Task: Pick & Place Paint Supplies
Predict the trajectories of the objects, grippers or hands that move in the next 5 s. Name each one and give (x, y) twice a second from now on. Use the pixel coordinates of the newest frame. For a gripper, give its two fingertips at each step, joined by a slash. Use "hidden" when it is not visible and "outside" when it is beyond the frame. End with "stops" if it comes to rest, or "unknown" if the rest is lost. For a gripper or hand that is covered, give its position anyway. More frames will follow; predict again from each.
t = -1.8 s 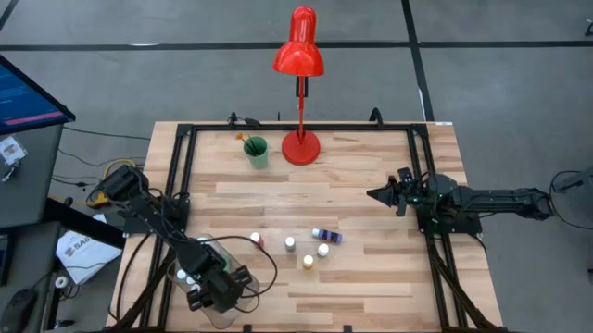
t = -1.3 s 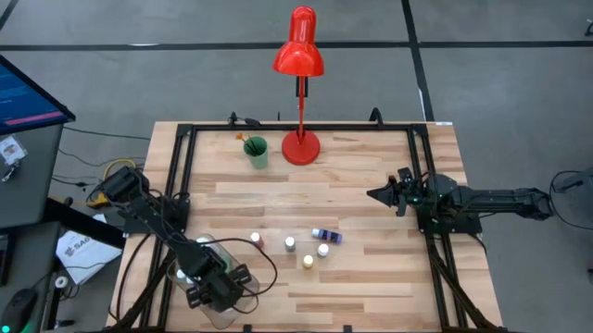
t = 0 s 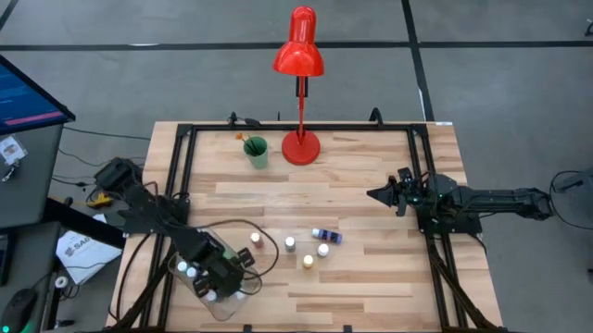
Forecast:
large green paint bottle: (234, 280) (242, 279) (247, 277) (248, 277) (248, 277) (248, 278) (248, 279) (248, 280) (244, 271) (238, 260) (233, 253)
robot's left gripper: (238, 281)/(230, 286) (243, 274)/(237, 282) (248, 272)/(243, 280) (249, 272)/(244, 282) (253, 270)/(243, 287) (259, 275)/(248, 291) (263, 278)/(253, 293) (262, 281)/(255, 291) (261, 278)/(257, 285) (246, 249)/(245, 256) (237, 240)/(236, 247)

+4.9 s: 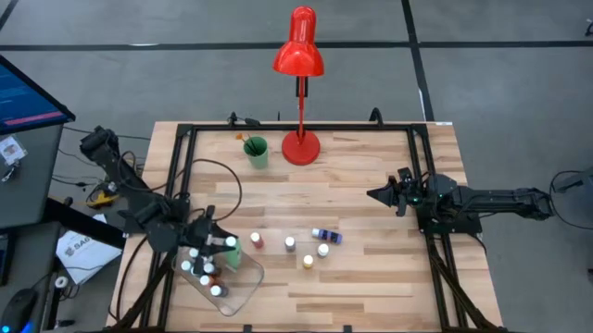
red paint bottle: (257, 240) (257, 240) (257, 240) (257, 240) (257, 240) (257, 240) (257, 240) (257, 240) (260, 239) (256, 245) (241, 268)
robot's left gripper: (237, 240)/(236, 246) (238, 240)/(236, 248) (238, 238)/(236, 250) (239, 237)/(235, 253) (253, 224)/(251, 239) (264, 229)/(261, 243) (262, 231)/(259, 245) (262, 233)/(259, 242) (262, 233)/(260, 240) (263, 234)/(261, 241) (237, 264)/(233, 271)

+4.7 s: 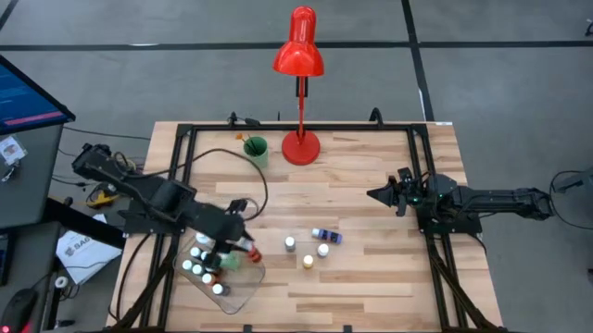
red paint bottle: (251, 252) (235, 277) (230, 274) hidden hidden hidden hidden hidden (228, 268) stops
robot's left gripper: (253, 243)/(250, 250) (237, 272)/(233, 279) (237, 277)/(233, 284) (238, 278)/(234, 284) (237, 271)/(233, 277) (236, 269)/(233, 276) (236, 267)/(230, 278) (247, 255)/(242, 268) (284, 228)/(280, 241) (294, 239)/(290, 251) (295, 241)/(290, 252)

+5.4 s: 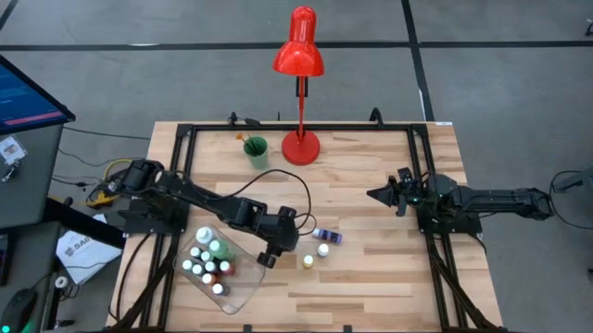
gray paint bottle: (290, 244) (289, 245) (246, 255) (240, 257) (236, 260) (237, 268) (239, 276) (240, 283) stops
robot's left gripper: (295, 240)/(291, 250) (292, 243)/(289, 249) (246, 248)/(243, 256) (235, 254)/(234, 262) (235, 253)/(235, 260) (235, 253)/(235, 263) (240, 252)/(239, 263) (273, 228)/(272, 239) (307, 239)/(302, 257) (313, 250)/(308, 267) (313, 255)/(308, 270)

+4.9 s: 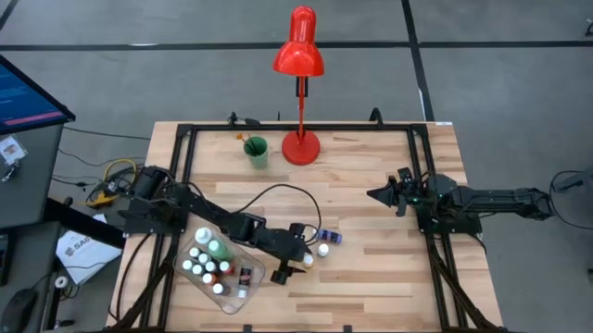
yellow paint bottle: (308, 262) (308, 263) (291, 250) (237, 263) (230, 277) (233, 281) (238, 277) (242, 270) (246, 264) stops
robot's left gripper: (312, 254)/(307, 271) (312, 259)/(309, 267) (300, 247)/(298, 253) (228, 253)/(226, 260) (230, 275)/(228, 282) (237, 281)/(235, 287) (240, 275)/(238, 281) (249, 264)/(248, 271) (250, 261)/(249, 268) (251, 260)/(250, 270) (251, 254)/(249, 267)

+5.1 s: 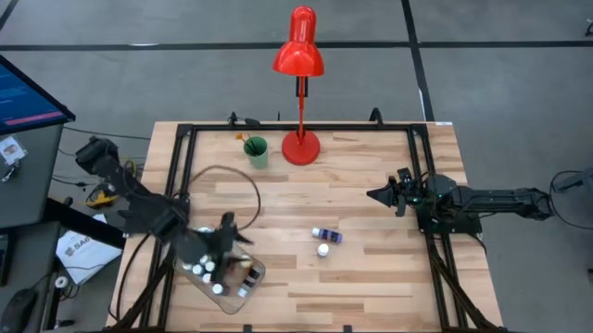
white paint bottle: (322, 251) (322, 251) (322, 251) (322, 251) (322, 251) (322, 251) (309, 252) (274, 254) (240, 268) (231, 275) (236, 276)
robot's left gripper: (254, 245)/(252, 259) (292, 224)/(289, 241) (326, 236)/(323, 255) (327, 241)/(324, 258) (330, 242)/(326, 259) (328, 246)/(325, 258) (327, 250)/(326, 256) (275, 251)/(272, 257) (225, 264)/(222, 271) (236, 270)/(233, 277) (238, 276)/(235, 282)

